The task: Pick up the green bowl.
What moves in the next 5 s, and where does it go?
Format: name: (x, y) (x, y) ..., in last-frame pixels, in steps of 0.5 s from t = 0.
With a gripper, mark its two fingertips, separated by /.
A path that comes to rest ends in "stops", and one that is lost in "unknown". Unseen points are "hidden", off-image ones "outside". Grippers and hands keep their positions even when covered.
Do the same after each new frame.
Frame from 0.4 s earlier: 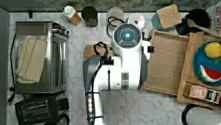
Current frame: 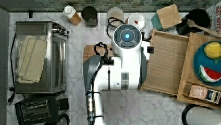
robot gripper: (119, 41)/(124, 52) (115, 53)/(120, 64) (110, 66)/(116, 76) (106, 76)/(112, 85) (103, 76)/(109, 85) (101, 77)/(105, 85) (102, 79)/(106, 88) (102, 79)/(106, 87) (104, 81)/(106, 87) (104, 84)/(105, 86) (103, 81)/(104, 83)

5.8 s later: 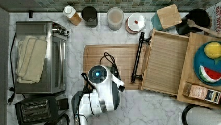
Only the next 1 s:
green bowl: hidden (111, 66) (118, 60)
robot gripper: (100, 73)/(101, 75) (110, 72)/(110, 74) (117, 70)/(118, 72)

